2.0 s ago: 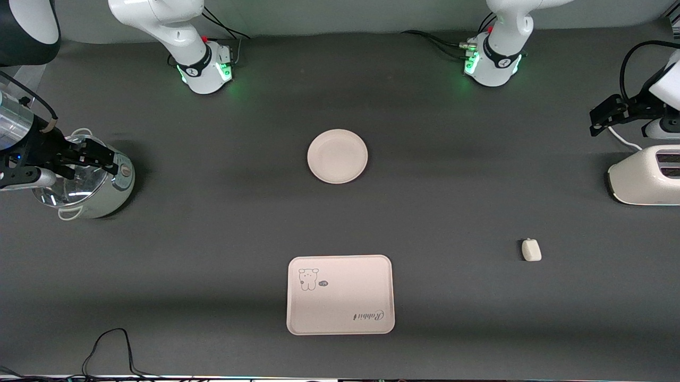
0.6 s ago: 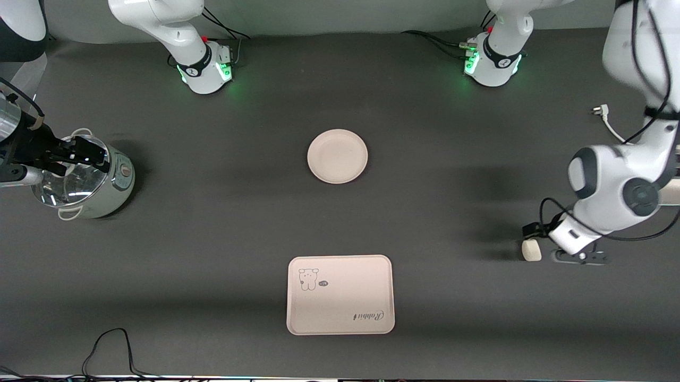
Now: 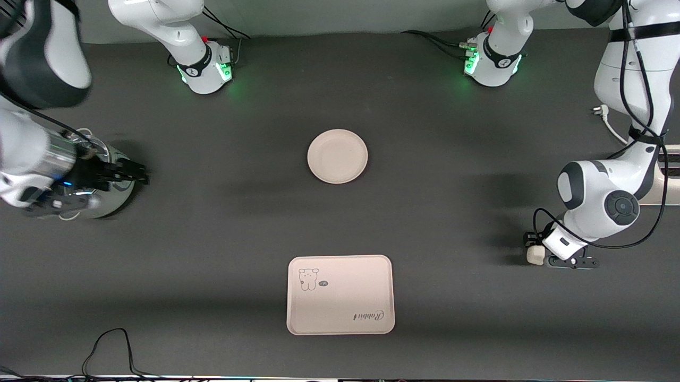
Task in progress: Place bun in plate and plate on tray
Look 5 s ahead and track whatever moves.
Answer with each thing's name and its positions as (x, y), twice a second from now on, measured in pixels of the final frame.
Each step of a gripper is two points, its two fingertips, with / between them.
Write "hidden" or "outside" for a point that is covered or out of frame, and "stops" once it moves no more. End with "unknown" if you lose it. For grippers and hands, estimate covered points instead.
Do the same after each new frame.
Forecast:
small cream bun: (535, 255) (537, 259) (521, 236) (421, 175) (352, 141) hidden hidden (339, 152) stops
robot's left gripper: (527, 245)/(544, 245) (534, 249)/(537, 249) (516, 224)/(519, 223) (408, 160)/(412, 159) (341, 128)/(344, 128) (335, 145)/(340, 143) (328, 148)/(352, 140) (340, 153)/(371, 142) (438, 186)/(475, 172) (522, 194)/(562, 180) (594, 191)/(639, 184)
robot's right gripper: (110, 187)/(146, 181) (156, 184)/(188, 180) (182, 180)/(213, 175) (186, 182)/(217, 177) (183, 183)/(214, 178) (185, 183)/(215, 178) (189, 183)/(220, 178) (225, 187)/(254, 182) (270, 188)/(297, 187) (293, 179)/(319, 180) (294, 169)/(320, 170)

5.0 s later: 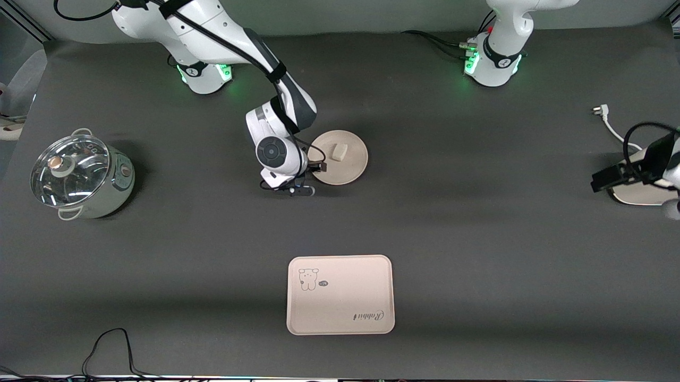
small cream bun: (339, 152) (339, 152) (339, 152) (338, 153) (337, 155) (341, 170) (347, 189) (346, 217) (351, 254) (356, 292) (357, 305)
round beige plate: (338, 157) (338, 157) (338, 157) (337, 158) (335, 161) (330, 170) (326, 181) (325, 208) (330, 244) (336, 279) (338, 292)
robot's left gripper: (595, 187)/(641, 180) (590, 147)/(636, 143) (585, 147)/(630, 144) (582, 149)/(627, 147) stops
robot's right gripper: (295, 168)/(319, 169) (293, 161)/(318, 161) (299, 157)/(318, 157) (305, 157)/(314, 157) (308, 157)/(311, 158) (300, 163)/(302, 163) (296, 171)/(298, 171) (284, 197)/(286, 197) (303, 248)/(304, 249) (310, 273)/(311, 273) (313, 275)/(314, 276)

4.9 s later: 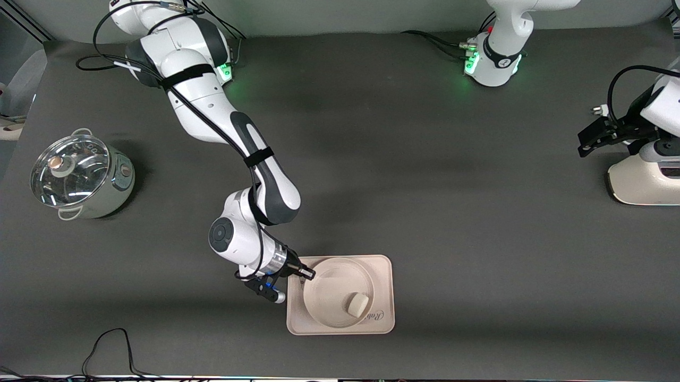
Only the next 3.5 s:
robot's right gripper: (313, 275)/(314, 276) (310, 274)/(318, 278) (303, 273)/(325, 283) (251, 262)/(281, 268) (157, 231)/(194, 232) (99, 207)/(138, 207) (83, 178)/(118, 175) (107, 175)/(144, 170)

